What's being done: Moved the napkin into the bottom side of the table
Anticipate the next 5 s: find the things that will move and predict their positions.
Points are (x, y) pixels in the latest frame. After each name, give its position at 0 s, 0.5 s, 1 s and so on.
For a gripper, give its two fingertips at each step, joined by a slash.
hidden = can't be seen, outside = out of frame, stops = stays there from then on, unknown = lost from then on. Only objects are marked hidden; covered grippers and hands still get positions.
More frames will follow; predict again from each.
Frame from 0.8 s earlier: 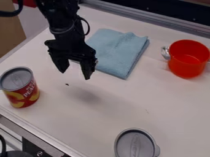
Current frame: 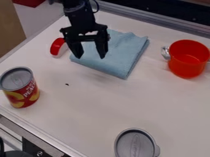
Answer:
folded blue napkin: (112, 52) (112, 52) (112, 52) (111, 52) (109, 63) (106, 76) (101, 88) (95, 99) (88, 110) (84, 114) (83, 114)
black robot gripper: (79, 58)/(102, 58) (101, 46)/(117, 48) (110, 48)/(117, 49) (108, 53)/(111, 54) (103, 65)/(107, 66) (100, 78)/(103, 79) (95, 90)/(99, 91) (88, 100)/(92, 101) (80, 110)/(84, 111) (76, 111)/(82, 112) (72, 103)/(85, 105)

